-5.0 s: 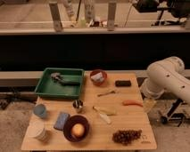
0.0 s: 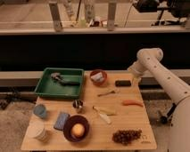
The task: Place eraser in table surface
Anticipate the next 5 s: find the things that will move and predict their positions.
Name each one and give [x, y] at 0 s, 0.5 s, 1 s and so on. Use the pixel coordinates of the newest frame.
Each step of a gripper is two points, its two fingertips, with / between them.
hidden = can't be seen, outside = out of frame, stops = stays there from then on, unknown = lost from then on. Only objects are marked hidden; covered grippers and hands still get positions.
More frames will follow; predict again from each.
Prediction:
robot's right gripper: [133, 85]/[128, 69] [132, 84]/[128, 69] [131, 85]/[127, 70] [130, 86]/[126, 71] [129, 87]/[125, 72] [128, 87]/[124, 73] [128, 87]/[123, 73] [127, 88]/[123, 73] [126, 87]/[122, 75] [124, 81]/[123, 78] [124, 77]/[124, 76]

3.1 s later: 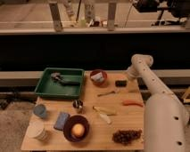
robot's right gripper: [127, 87]/[123, 73] [127, 88]/[123, 74] [125, 86]/[122, 76] [124, 80]/[123, 79] [124, 76]/[124, 75] [124, 81]/[121, 74] [123, 82]/[121, 76] [122, 79]/[122, 78] [122, 81]/[120, 78] [122, 81]/[121, 78] [121, 80]/[121, 79]

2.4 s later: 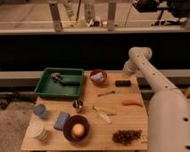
robot's right gripper: [124, 80]/[122, 74] [124, 82]/[121, 75] [122, 80]/[121, 78] [122, 80]/[121, 78] [122, 83]/[119, 77] [122, 80]/[121, 79] [121, 81]/[121, 80] [121, 81]/[120, 80] [121, 81]/[120, 79] [121, 81]/[120, 79] [123, 84]/[120, 77]

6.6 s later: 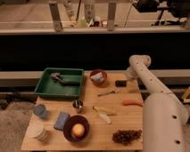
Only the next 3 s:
robot's right gripper: [128, 88]/[124, 74] [127, 88]/[124, 75] [127, 89]/[123, 75] [128, 89]/[123, 76] [127, 89]/[121, 77] stops

